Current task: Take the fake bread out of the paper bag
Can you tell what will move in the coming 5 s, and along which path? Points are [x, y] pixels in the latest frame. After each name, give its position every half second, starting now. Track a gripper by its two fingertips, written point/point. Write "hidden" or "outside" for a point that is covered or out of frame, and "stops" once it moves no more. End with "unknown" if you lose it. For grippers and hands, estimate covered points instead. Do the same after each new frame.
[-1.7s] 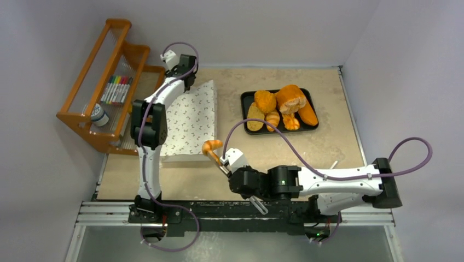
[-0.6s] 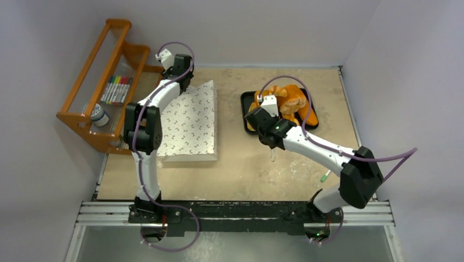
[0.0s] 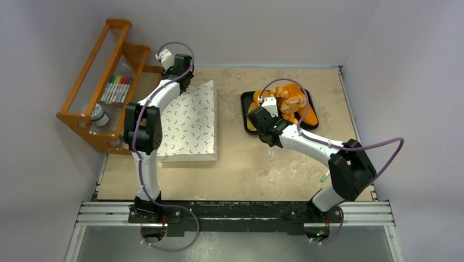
metal tongs: [270, 129] [271, 132] [272, 135] [273, 138] [274, 138] [273, 140] [270, 140] [268, 138] [266, 134] [266, 131] [266, 136]
robot's right gripper: [270, 130]/[276, 129] [268, 134]/[276, 134] [269, 136]/[277, 135] [269, 140]/[278, 139] [268, 140]/[278, 140] [267, 140]/[277, 140] [265, 142]/[275, 142] [264, 145]/[274, 145] [261, 130]/[270, 130] [262, 131]/[271, 131] [259, 137]/[268, 137]

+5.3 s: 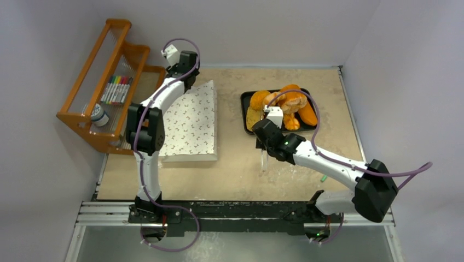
metal tongs: [265, 140] [266, 138] [266, 129] [264, 125] [262, 128] [262, 129] [263, 126] [264, 127] [267, 126] [268, 129] [266, 132]
robot's right gripper: [260, 139]/[270, 139] [261, 139]/[271, 139] [262, 126]/[271, 126] [258, 126]/[268, 126] [258, 128]/[267, 128] [258, 132]/[268, 132] [258, 124]/[268, 124] [260, 128]/[269, 128] [263, 126]/[273, 127] [265, 130]/[274, 131] [263, 133]/[272, 133]

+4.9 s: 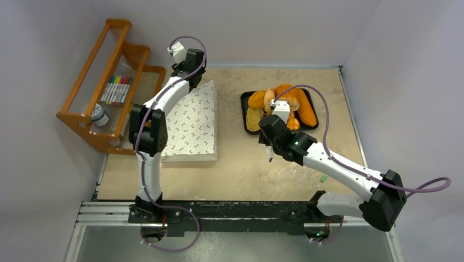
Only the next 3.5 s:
metal tongs: [268, 131] [259, 135] [243, 140] [234, 150] [232, 161] stops
robot's left gripper: [188, 76]/[197, 70] [188, 76]/[197, 70] [184, 72]/[193, 65] [177, 83]/[186, 76] [175, 89]/[184, 81] [171, 84]/[181, 77] [159, 79]/[171, 72] [154, 89]/[166, 82]
robot's right gripper: [262, 133]/[272, 133] [259, 137]/[269, 137] [240, 141]/[250, 139] [228, 149]/[238, 147] [225, 160]/[238, 156] [227, 135]/[243, 132] [301, 61]/[322, 67] [333, 75]/[352, 88]

